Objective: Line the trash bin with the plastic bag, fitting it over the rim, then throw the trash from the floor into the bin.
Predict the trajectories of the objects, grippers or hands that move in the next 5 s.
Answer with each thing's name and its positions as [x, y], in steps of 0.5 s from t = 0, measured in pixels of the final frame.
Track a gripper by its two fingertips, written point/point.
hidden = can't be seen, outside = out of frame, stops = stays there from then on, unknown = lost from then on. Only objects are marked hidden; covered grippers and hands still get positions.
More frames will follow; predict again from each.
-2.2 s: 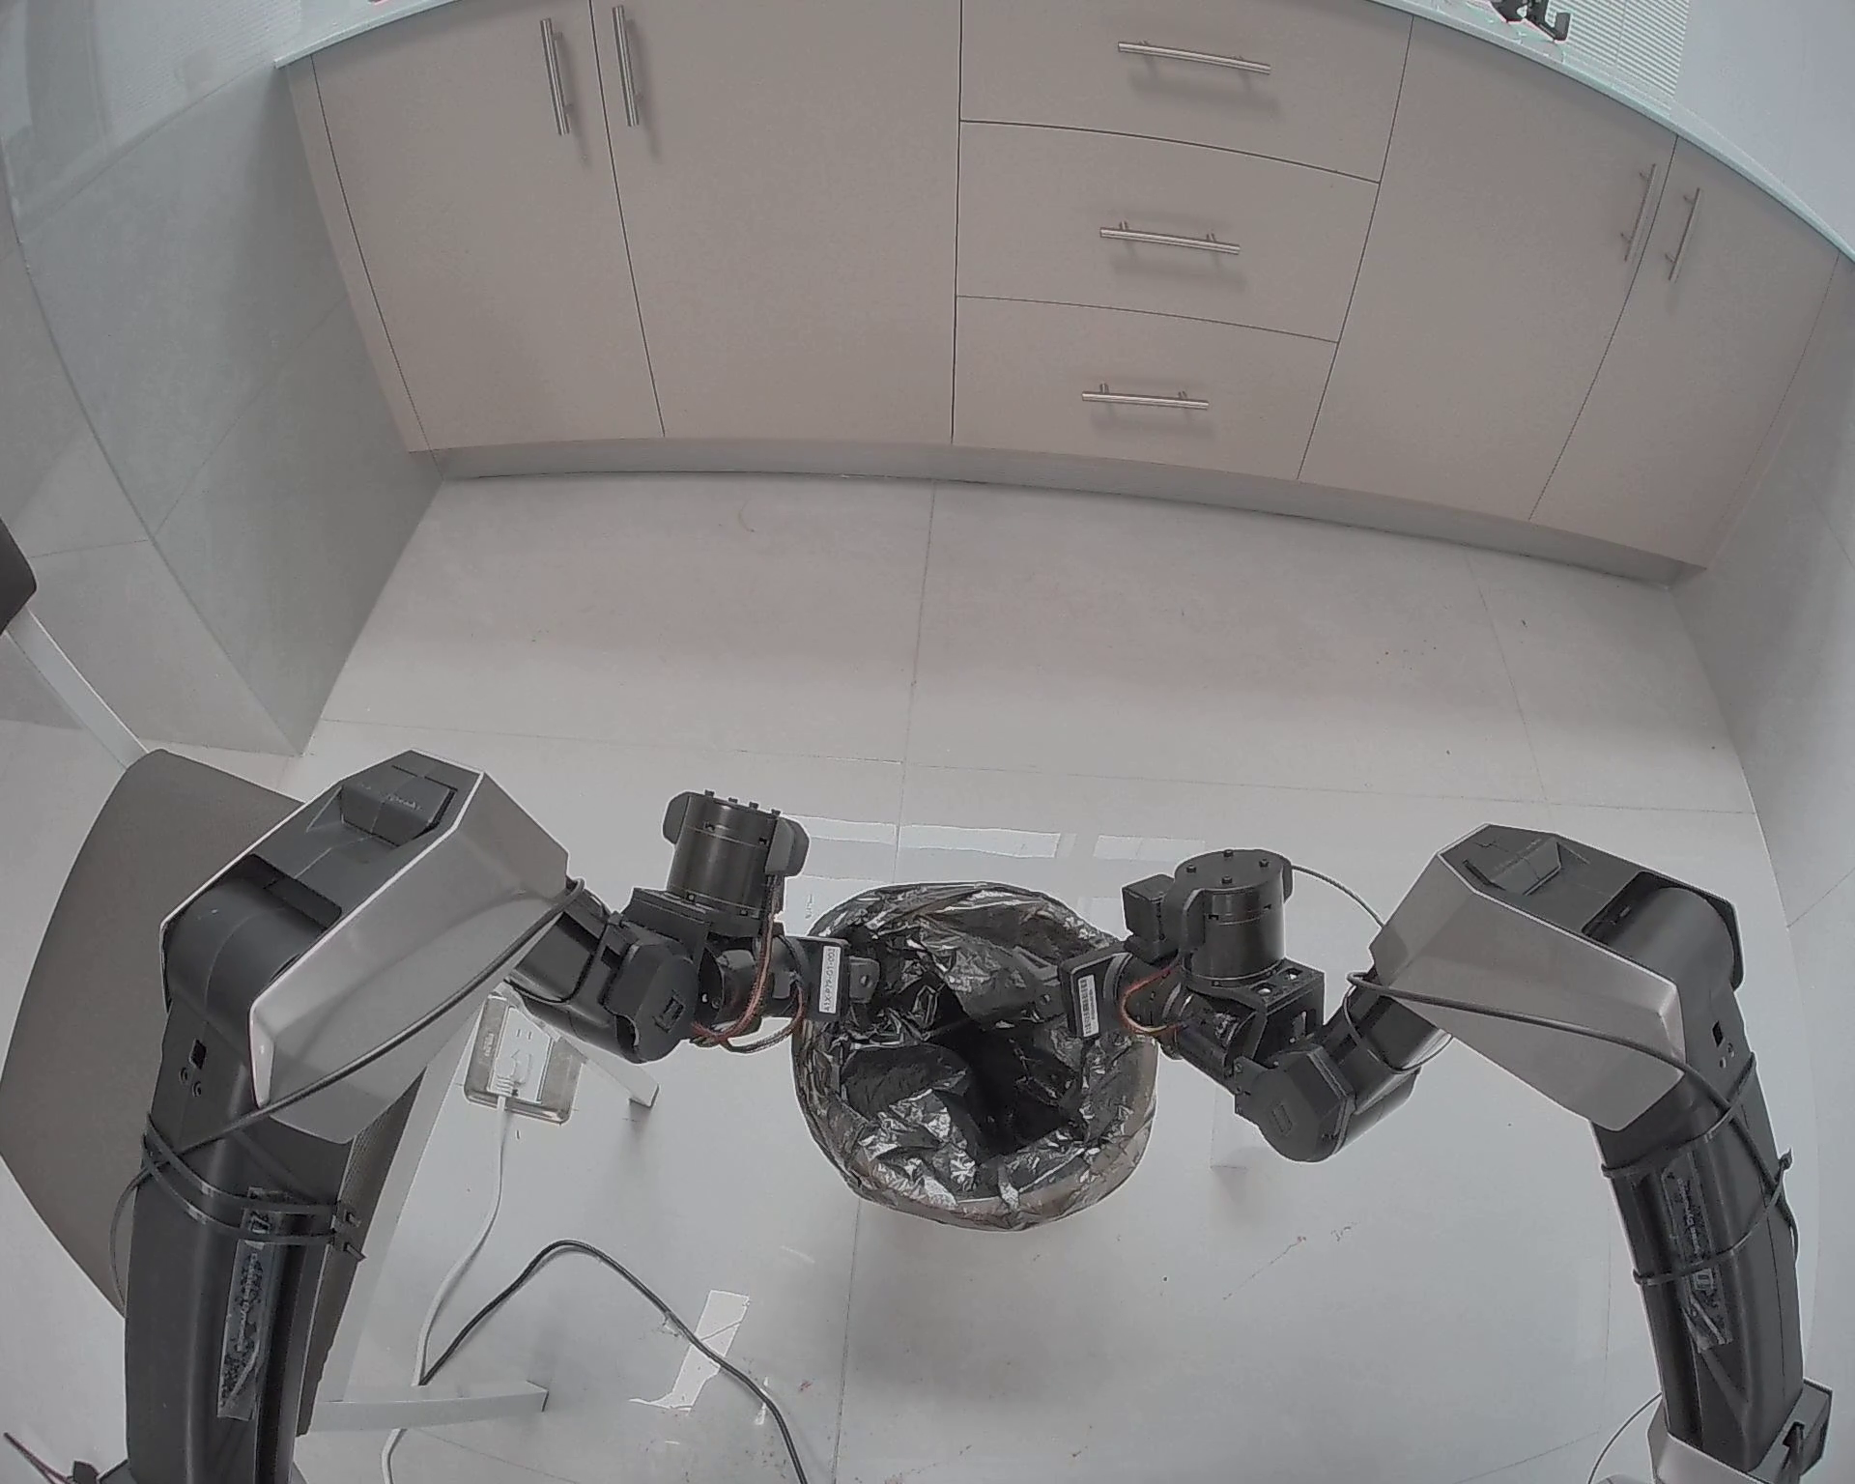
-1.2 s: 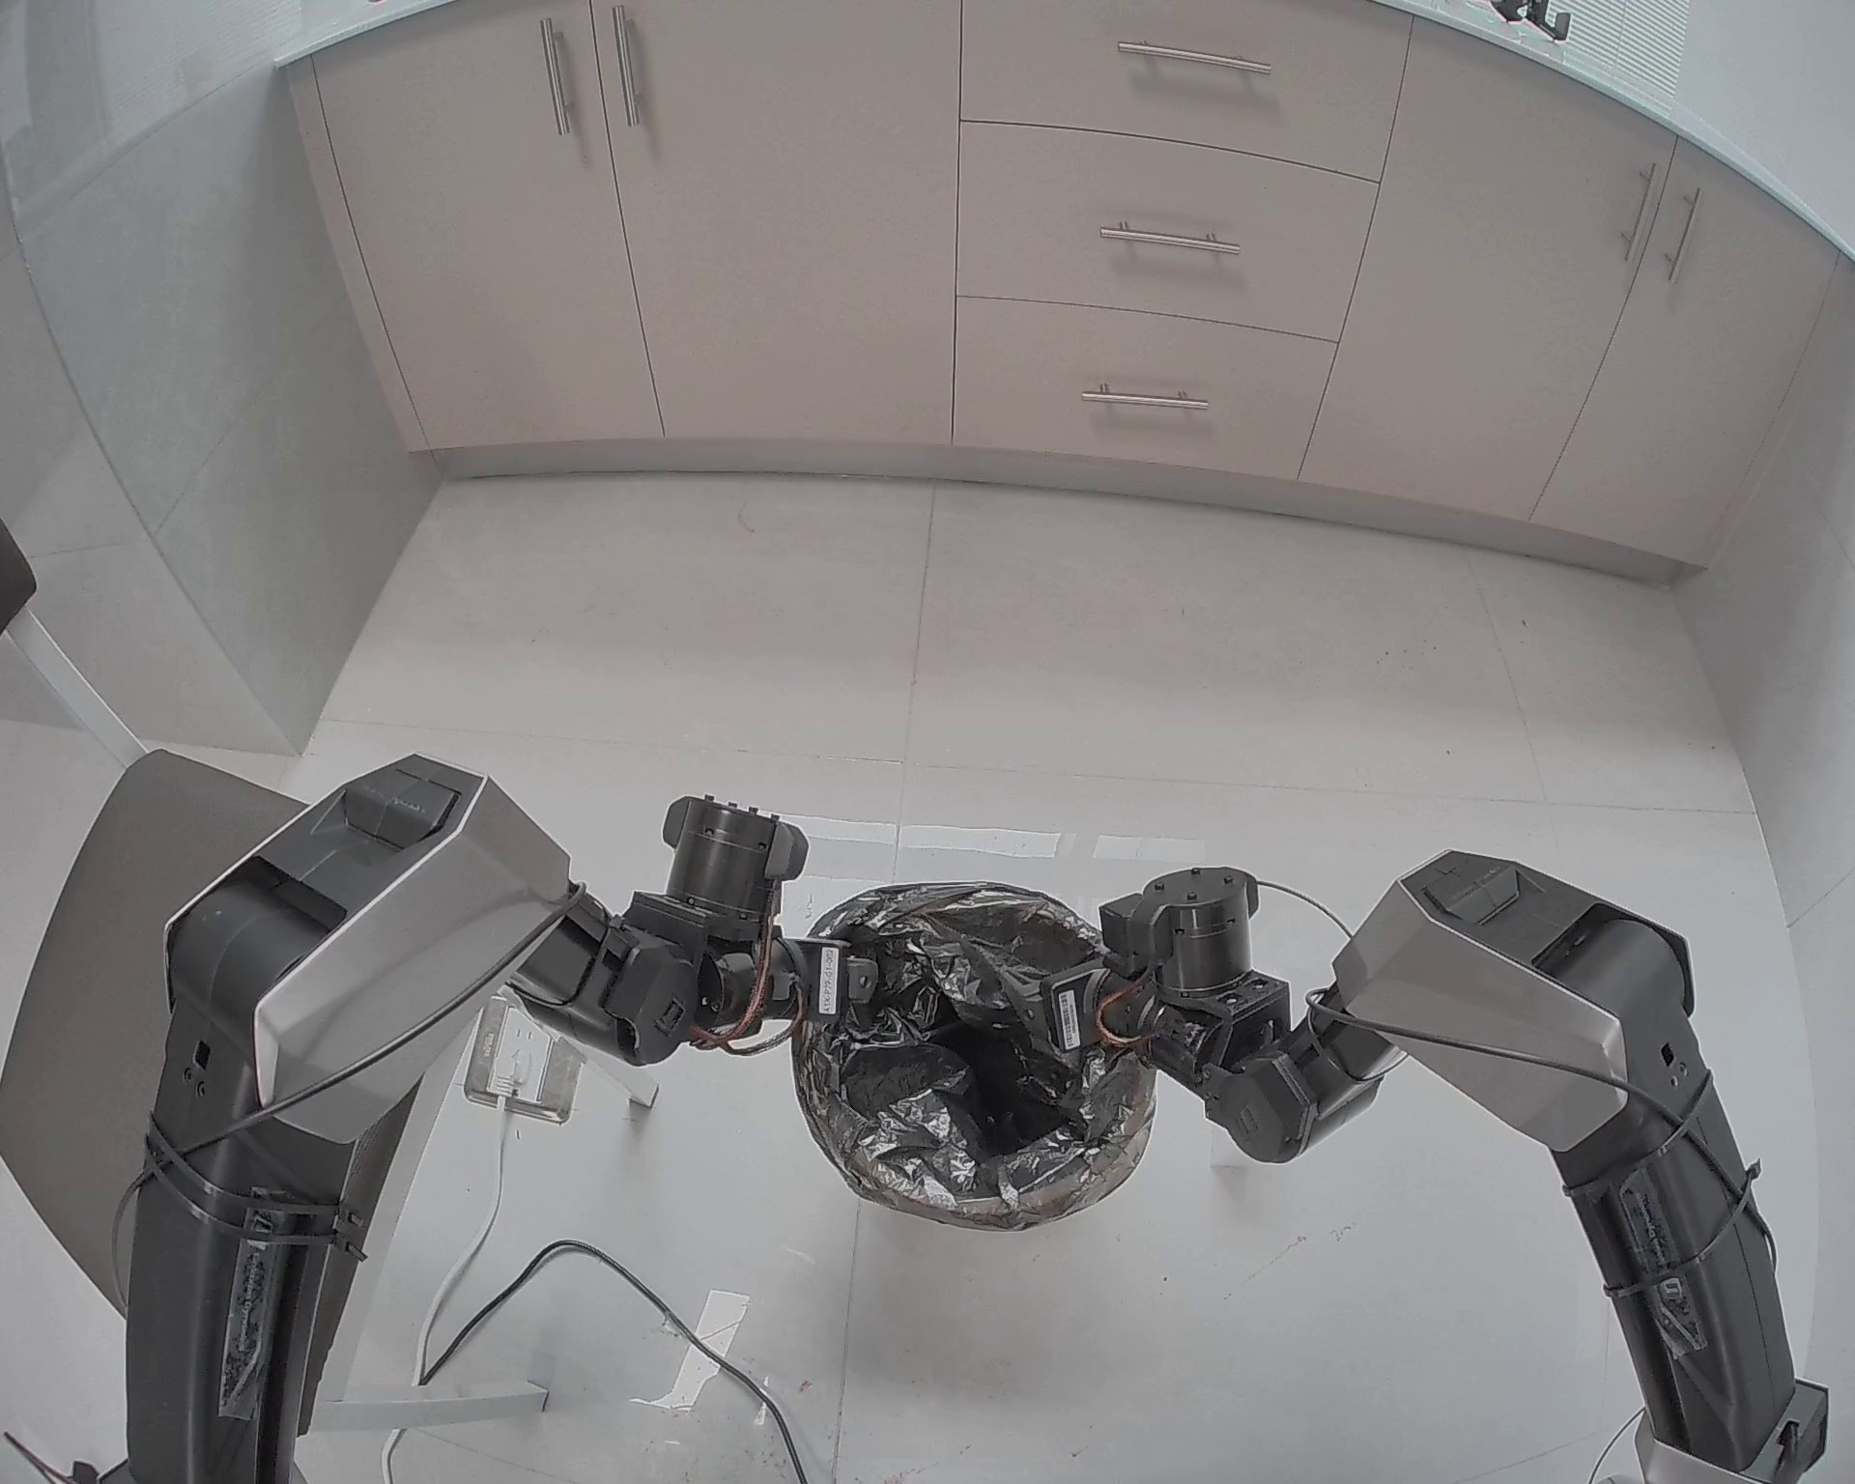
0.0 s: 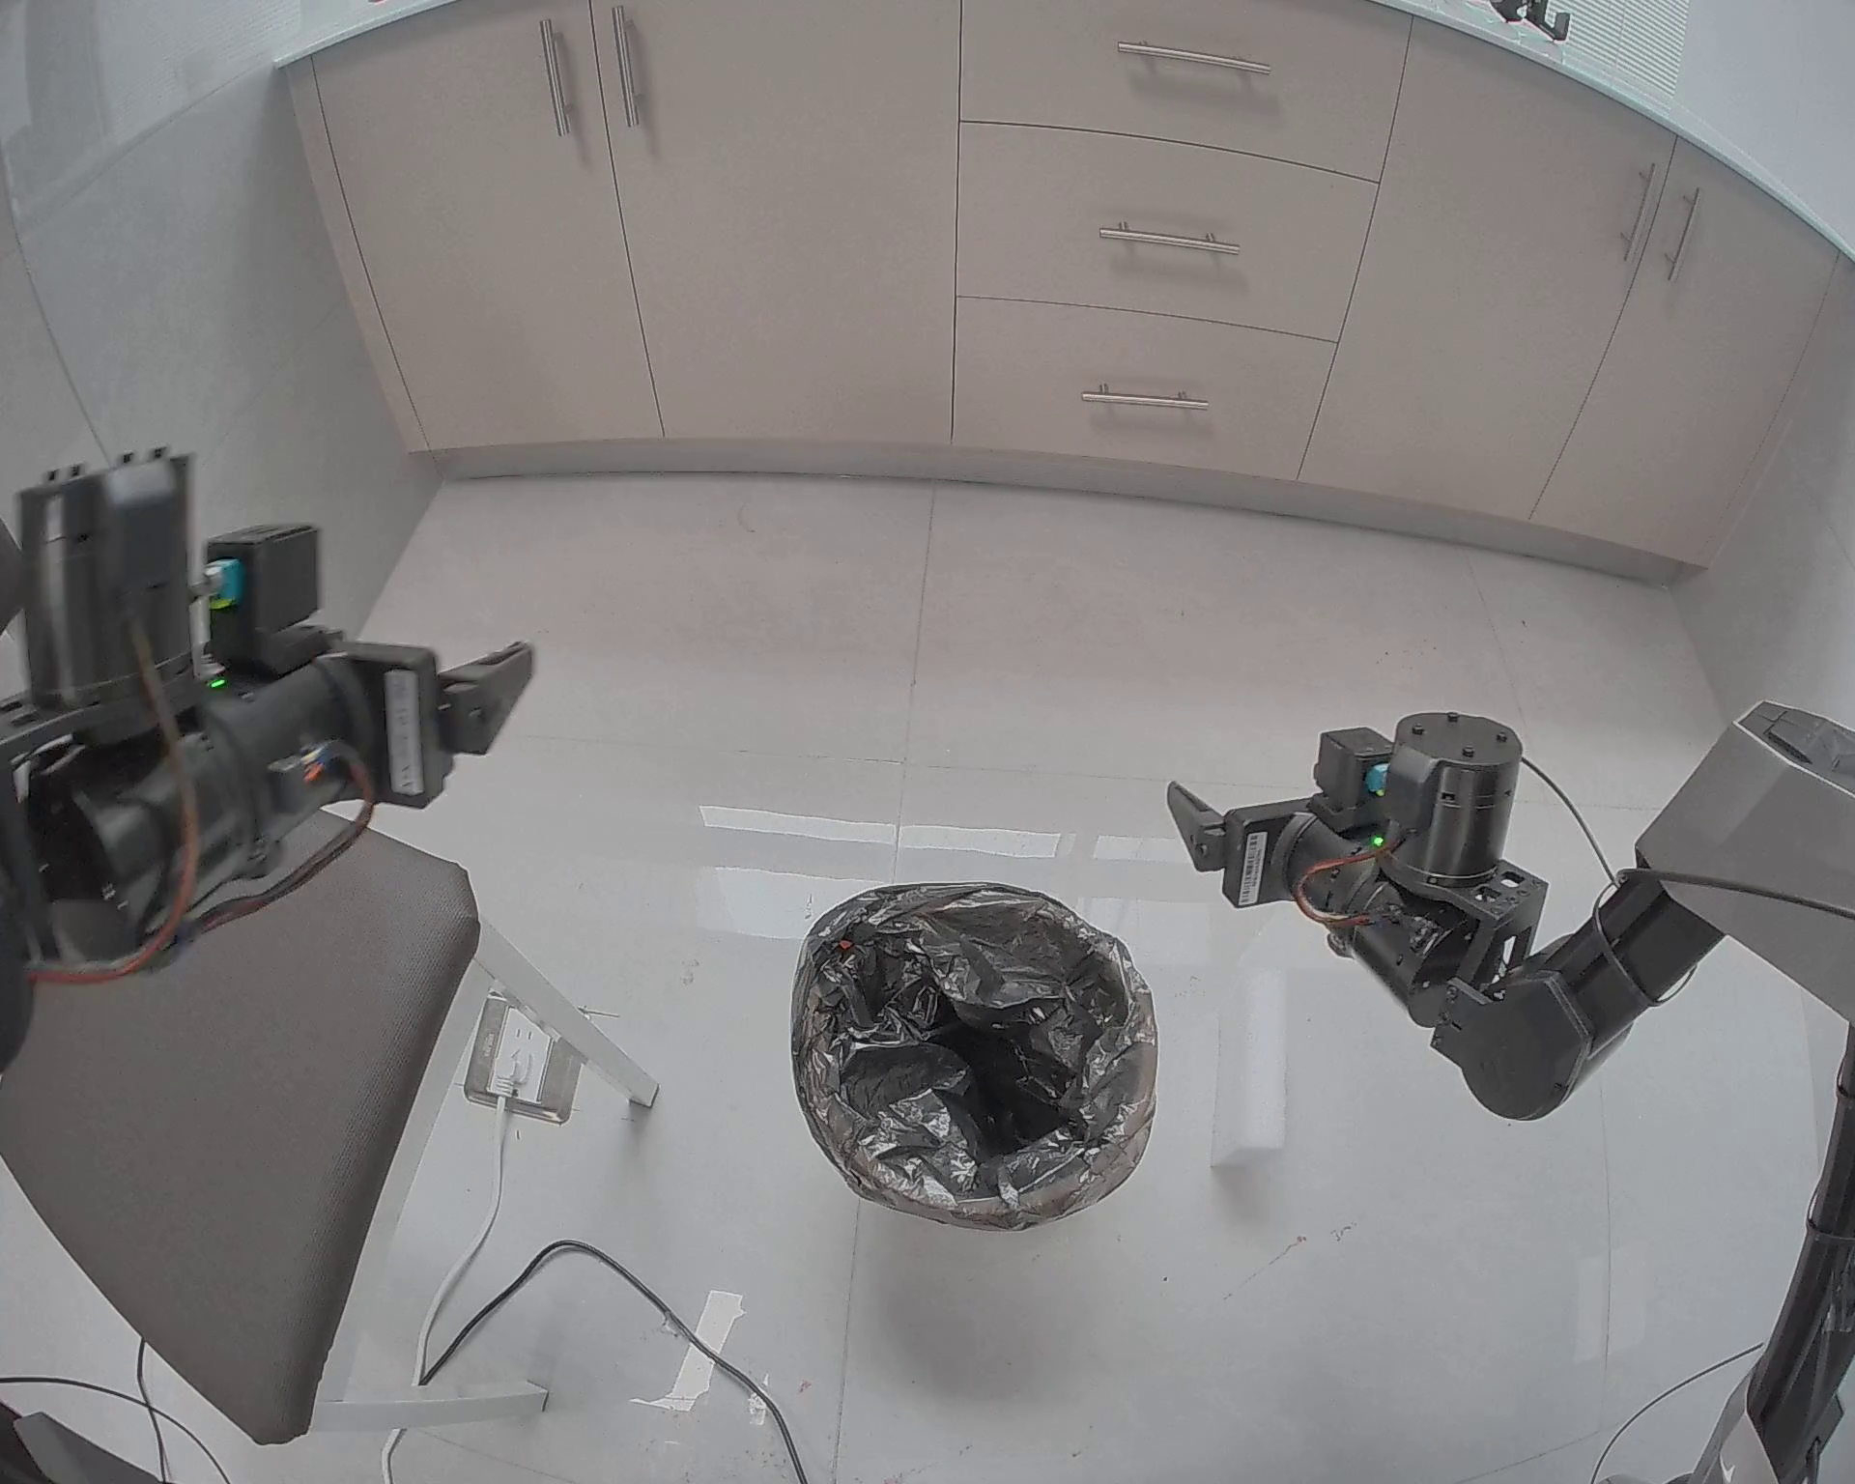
robot's left gripper: [333, 655]/[512, 671] outside/[117, 858] outside/[35, 1139] [36, 1221]/[163, 1273] [26, 1226]/[127, 1246] stops
robot's right gripper: [1186, 791]/[1323, 774] [1294, 742]/[1427, 736] [1281, 717]/[1414, 711] [1257, 694]/[1382, 688] [1232, 698]/[1347, 692] [1253, 726]/[1276, 726] [1278, 796]/[1283, 796] [1240, 797]/[1327, 790] [1248, 962]/[1348, 955] [1240, 1130]/[1337, 1117] [1236, 1117]/[1332, 1107]

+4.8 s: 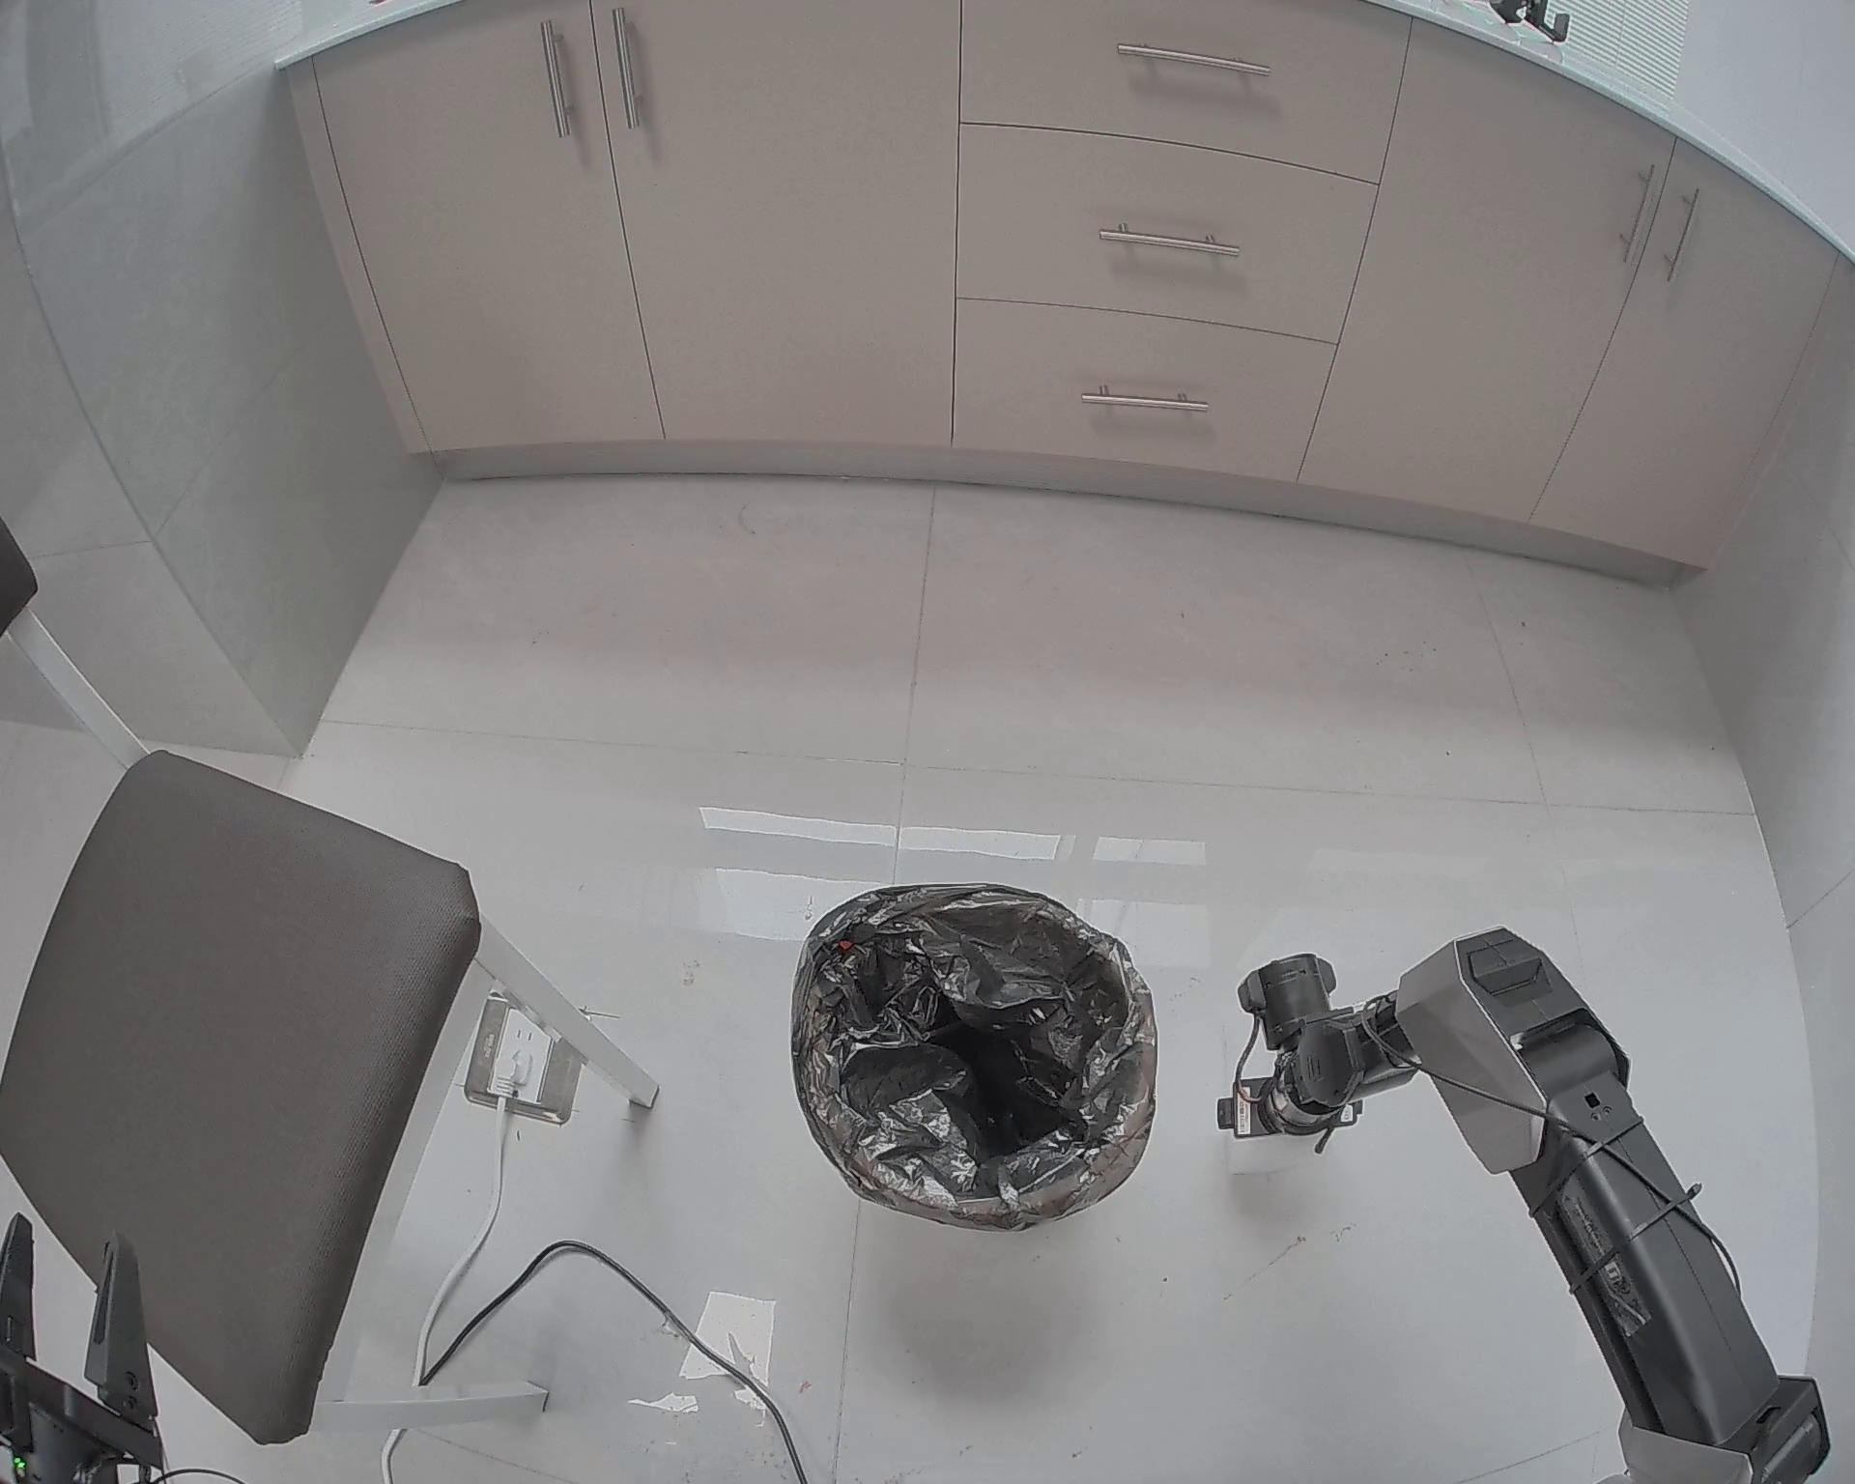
white foam block: [1255, 1070] [1256, 1071] [1250, 1070] [1257, 1041] [1210, 1012] [1162, 983] [1108, 973] [1048, 1025] [1013, 1054] [996, 1072] [1002, 1068]
robot's left gripper: [29, 1227]/[124, 1243] [29, 1227]/[123, 1242] [29, 1227]/[124, 1242] [25, 1227]/[120, 1240] [19, 1226]/[121, 1242] [43, 1240]/[153, 1267] [80, 1242]/[215, 1315] stops
robot's right gripper: [1237, 1121]/[1334, 1111] [1260, 1115]/[1286, 1112] [1252, 1126]/[1286, 1120] [1272, 1061]/[1307, 1056] [1296, 966]/[1335, 959] [1247, 909]/[1292, 899] [1090, 982]/[1143, 961] [1040, 1040]/[1093, 1016] [987, 1074]/[1038, 1051] [988, 1092]/[1038, 1069] [992, 1096]/[1042, 1073]

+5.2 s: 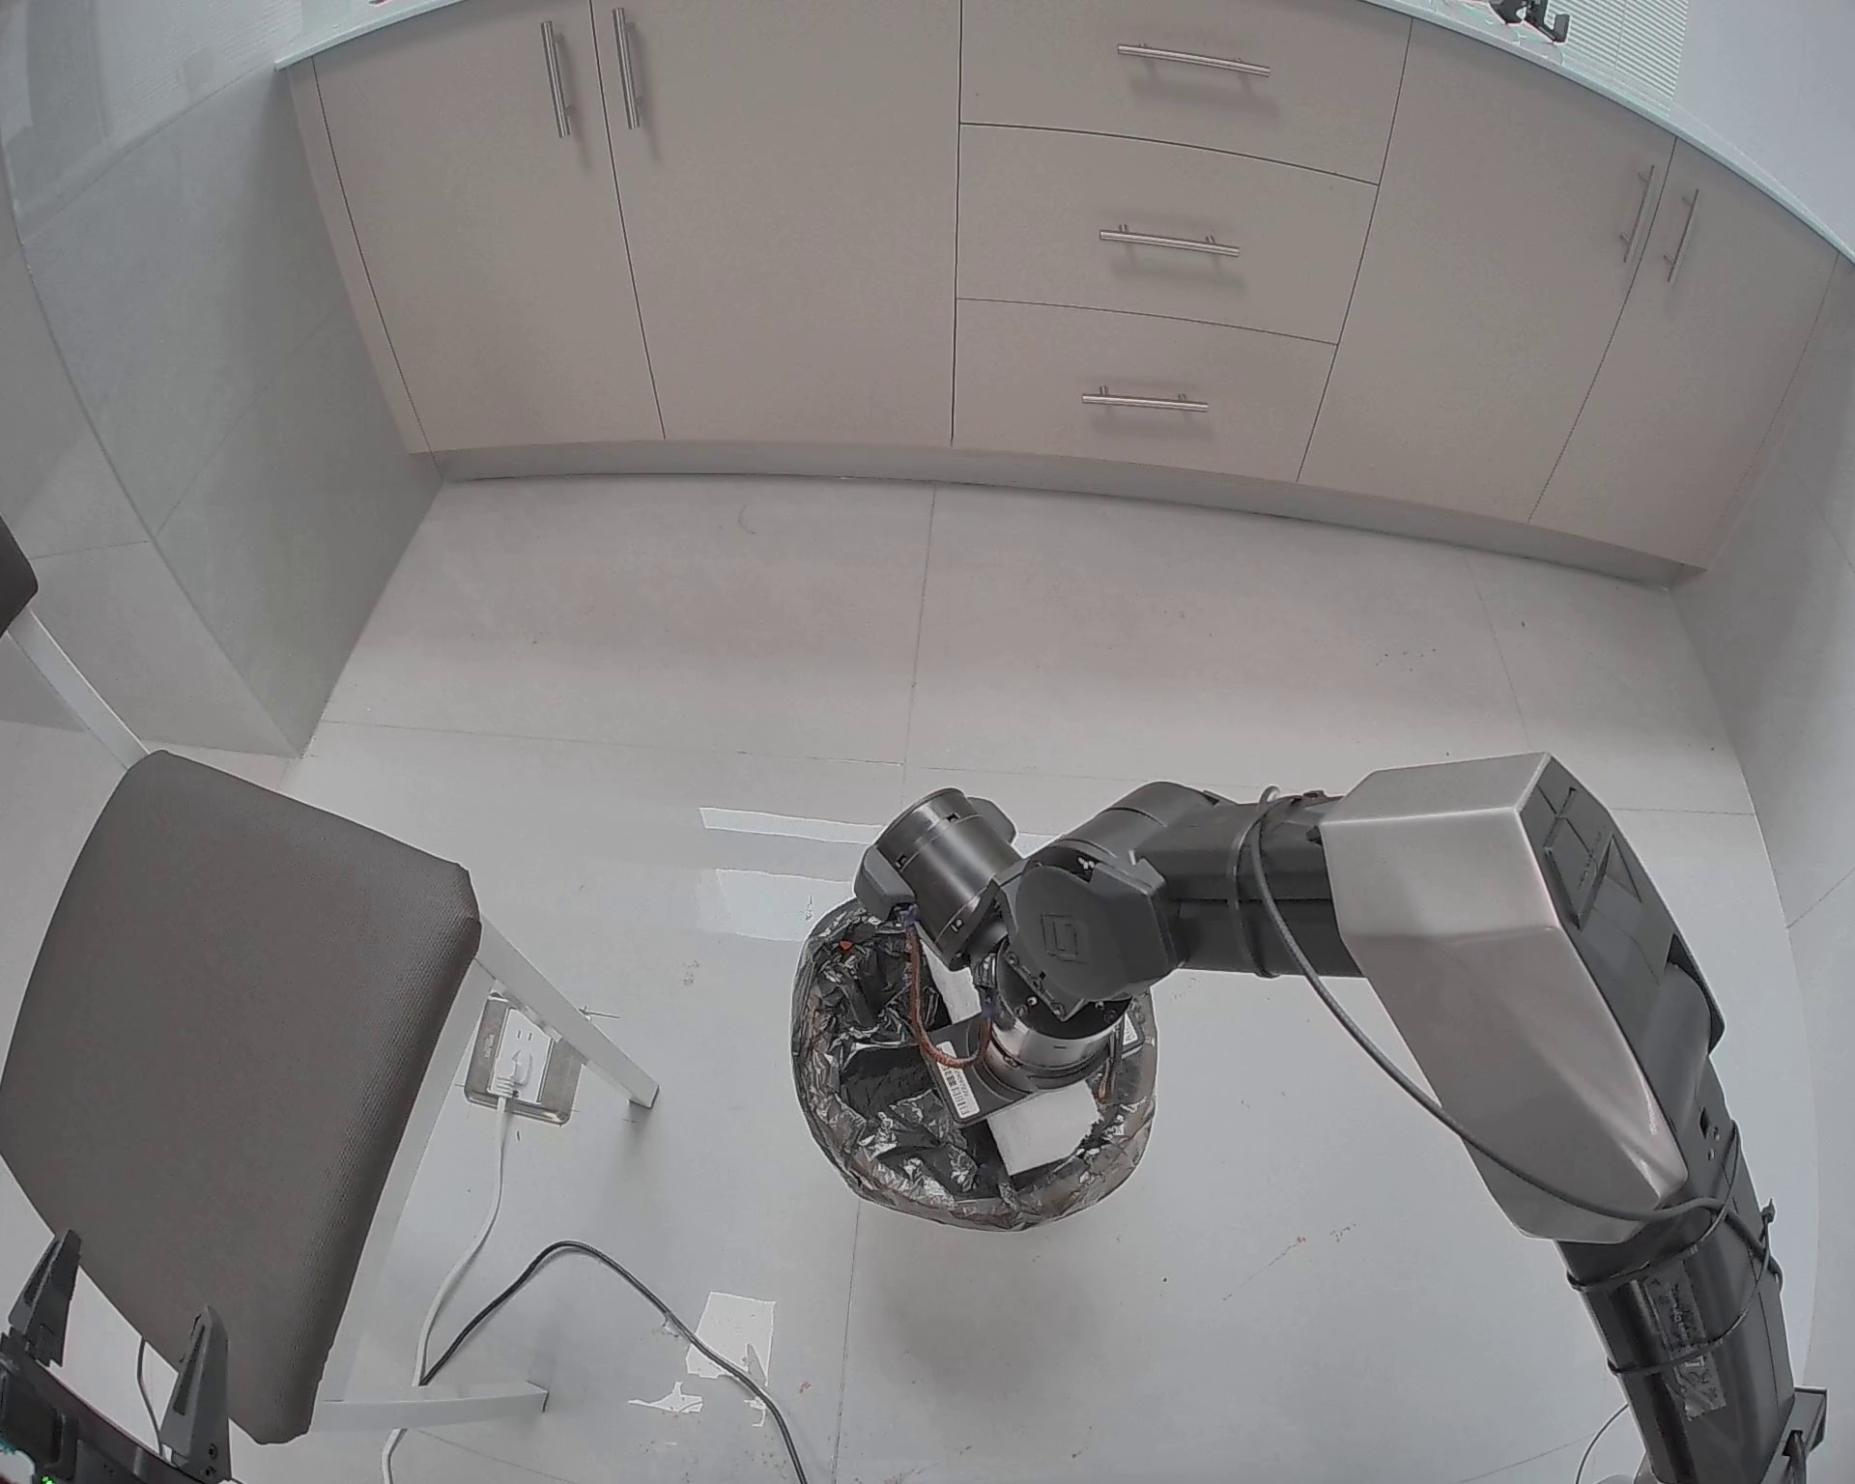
robot's right gripper: [997, 1083]/[1047, 1061] [1005, 1072]/[1056, 1052] [1013, 1065]/[1063, 1044] [1000, 1072]/[1062, 1046] [953, 1077]/[1093, 1021] [932, 1036]/[1082, 980] [994, 996]/[1001, 994] [962, 978]/[969, 976] [951, 974]/[957, 972] [955, 1030]/[960, 1028] [961, 1077]/[966, 1074]

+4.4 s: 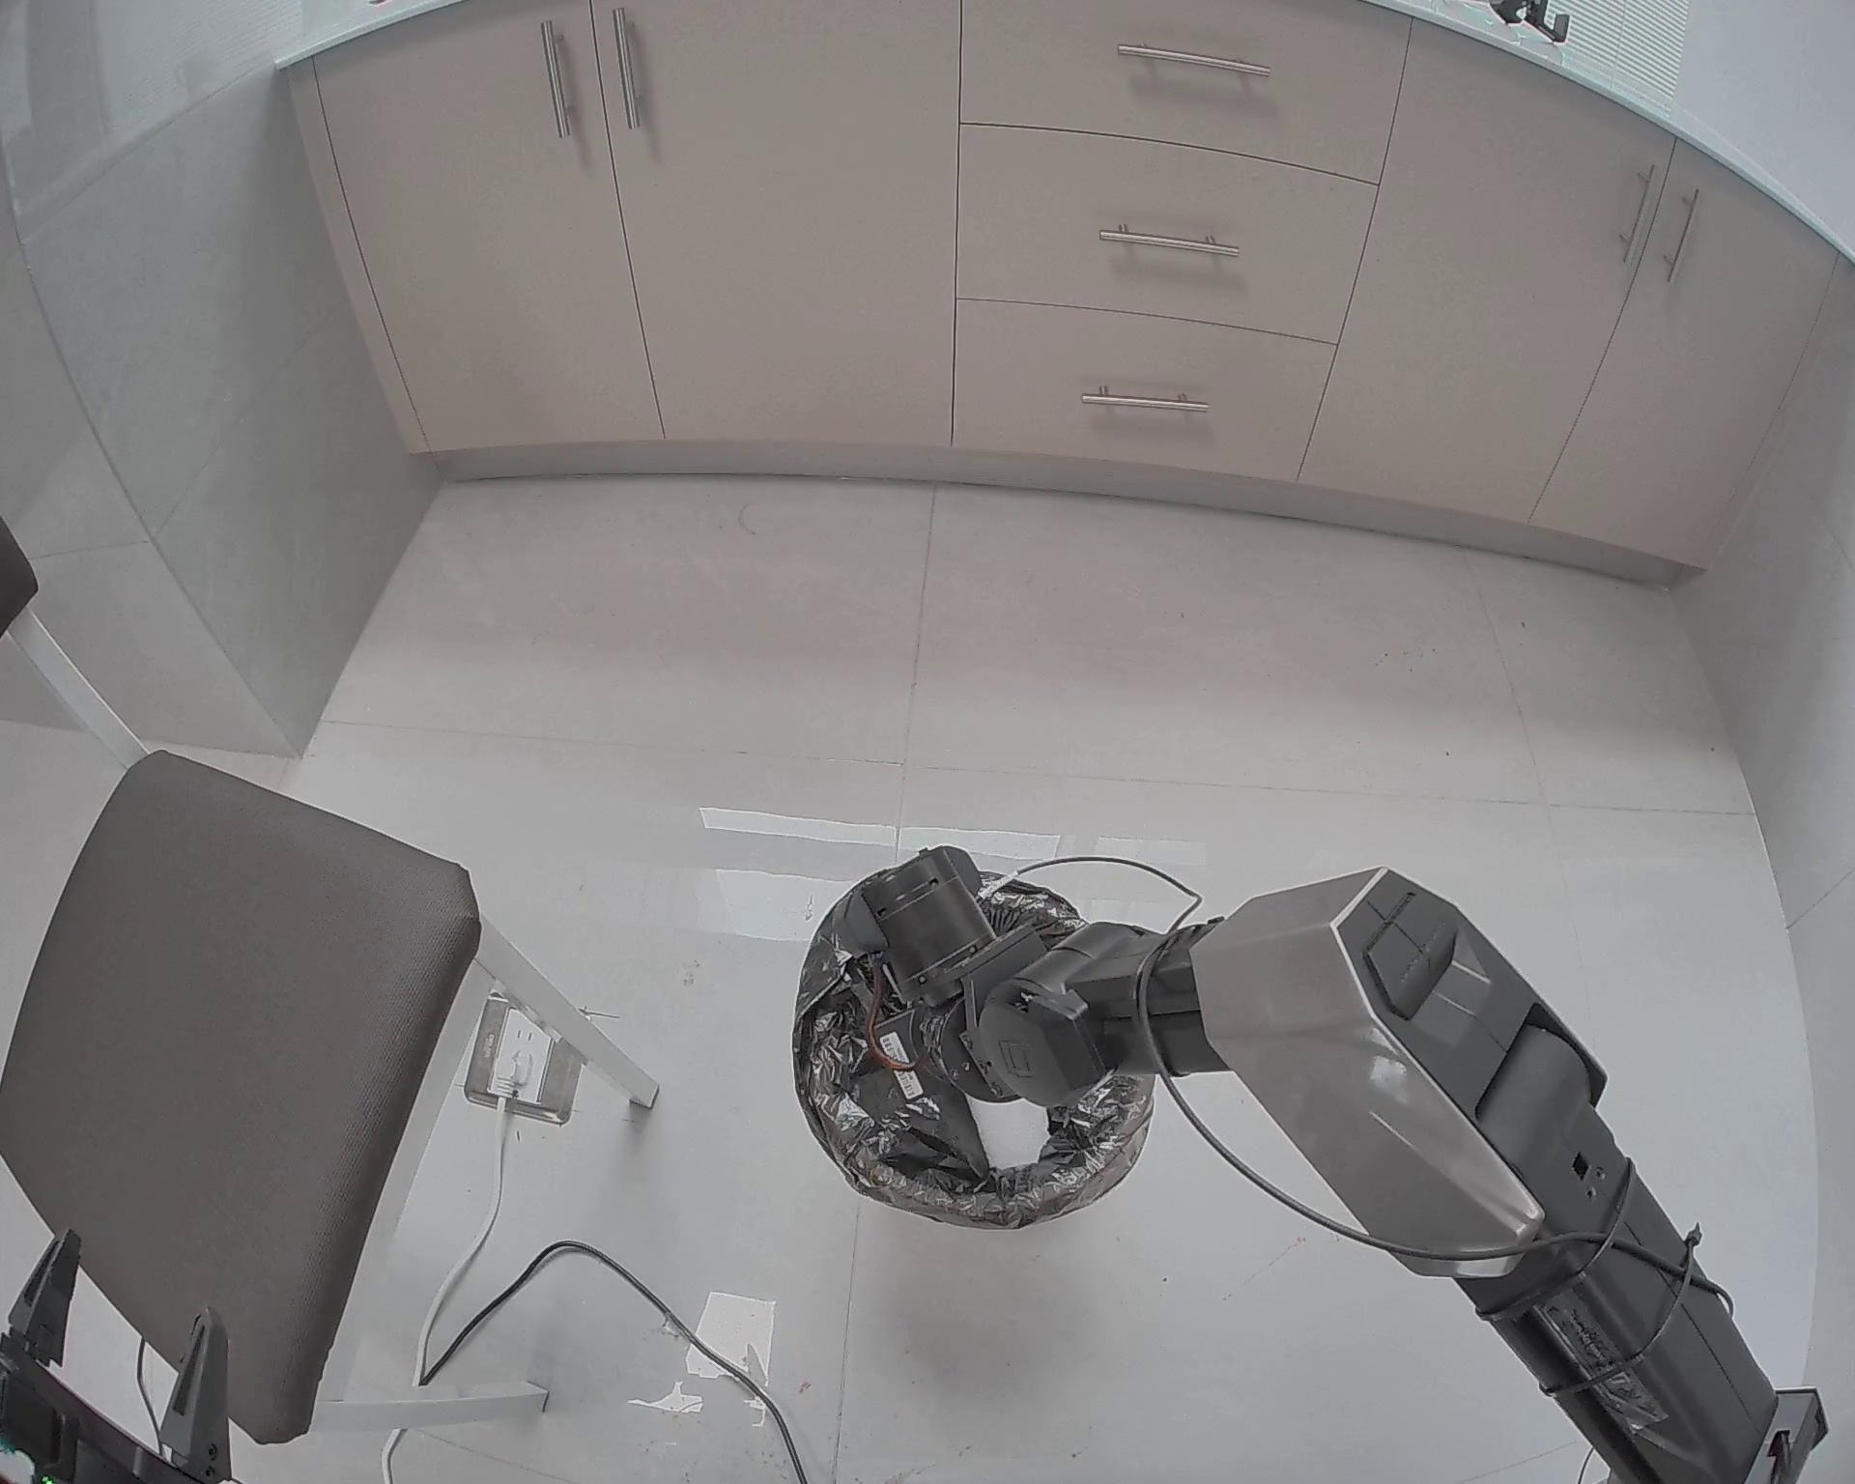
robot's right gripper: [954, 1019]/[960, 1017] [960, 1069]/[965, 1066] [952, 1061]/[957, 1058] [980, 1013]/[986, 1010] [974, 1013]/[979, 1011] [977, 1060]/[982, 1057] [979, 1049]/[984, 1047] [1013, 1005]/[1018, 1002] [1124, 849]/[1130, 845] [1496, 529]/[1504, 525] outside

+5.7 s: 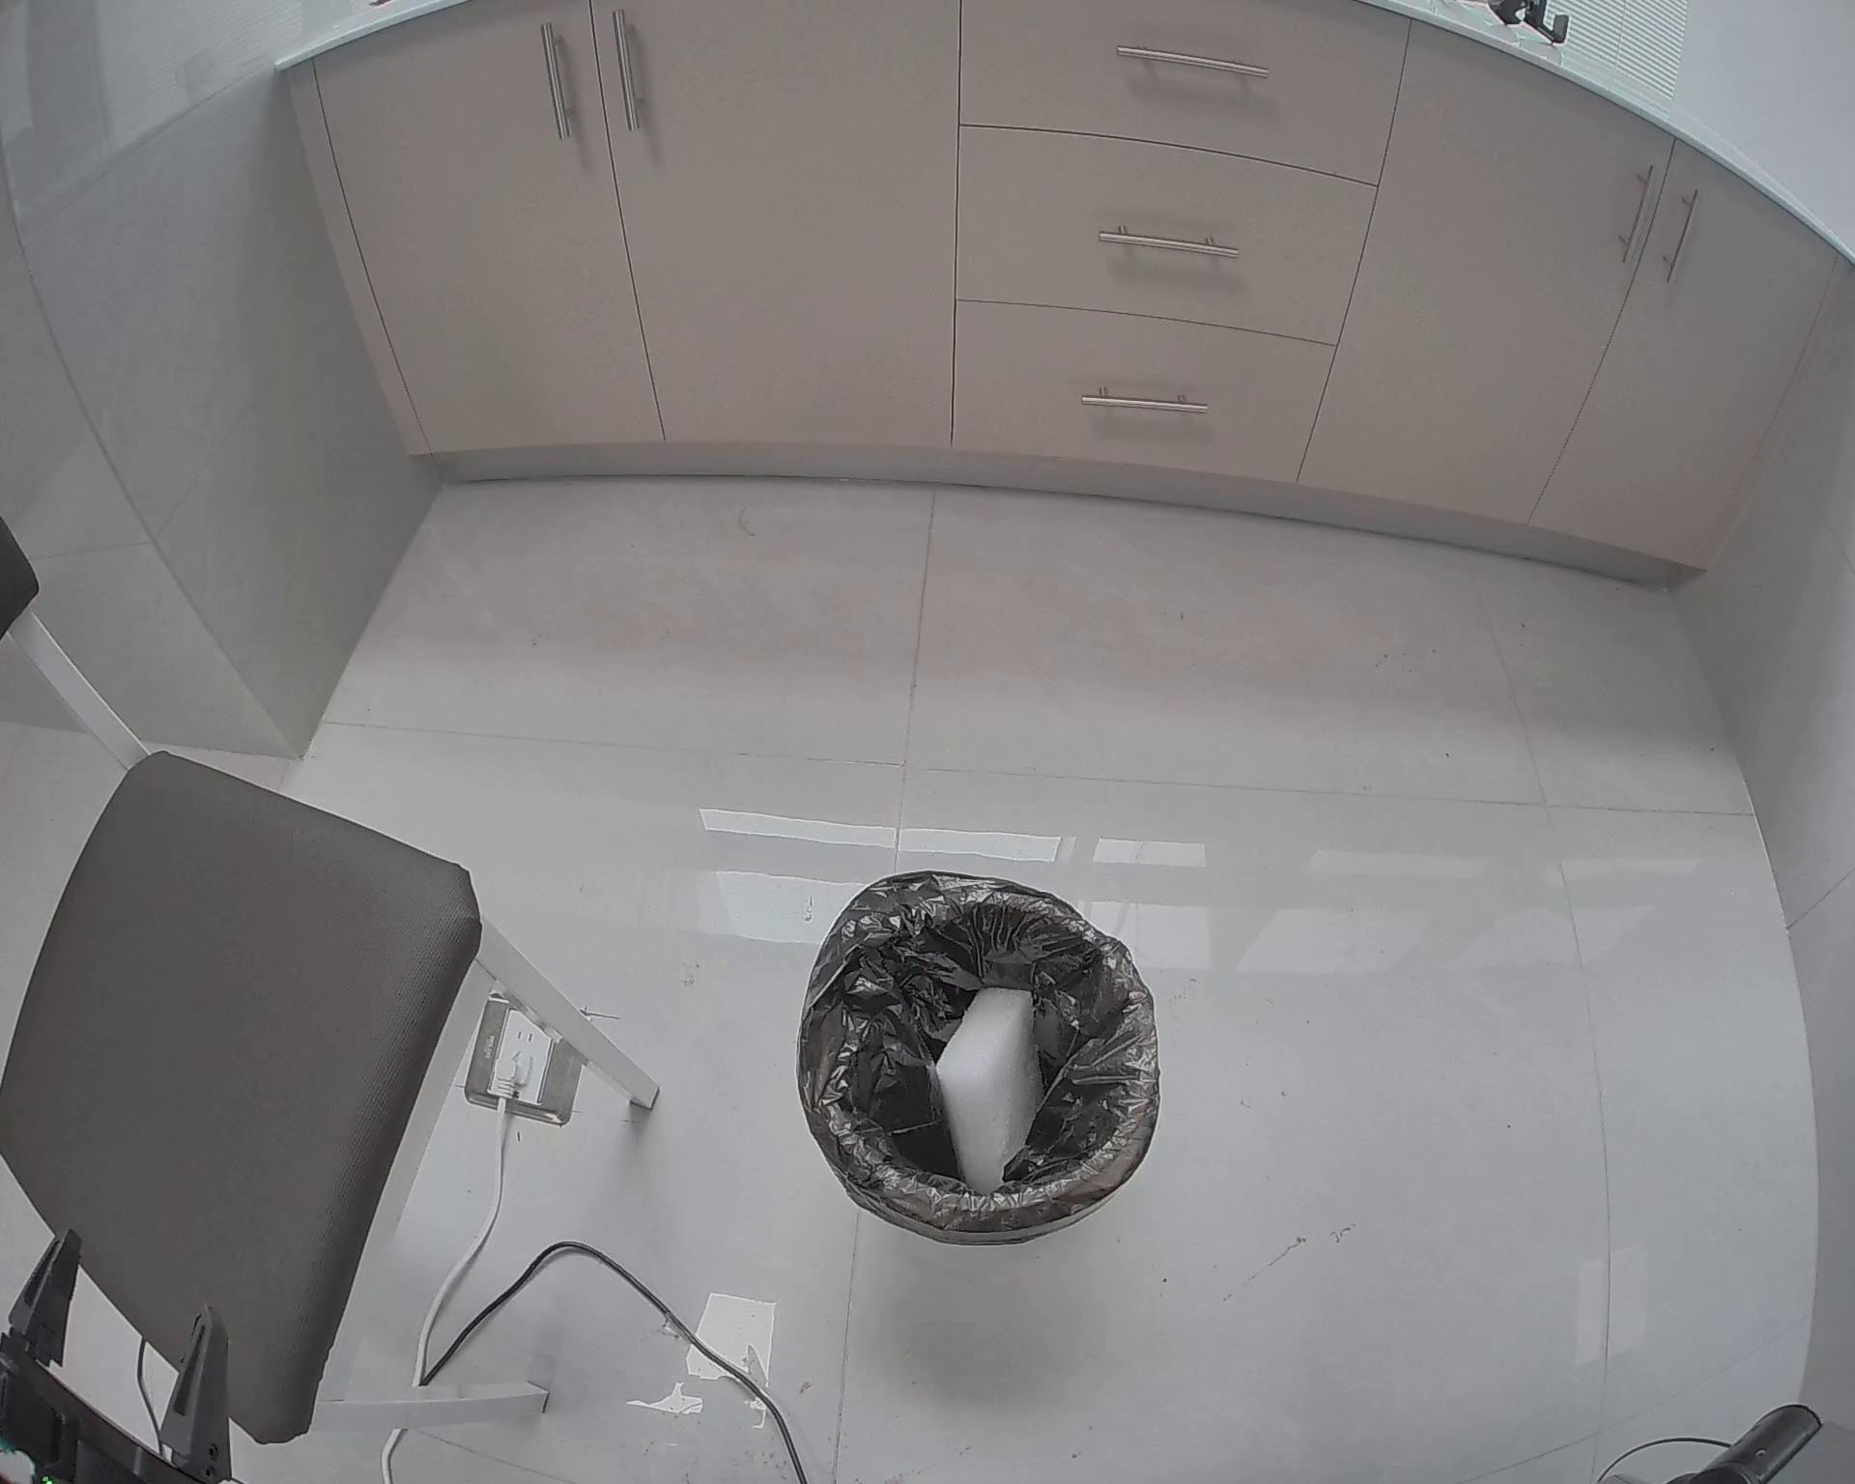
robot's right gripper: outside outside outside outside [1823, 1195]/[1827, 1192] [1793, 1220]/[1797, 1217] stops

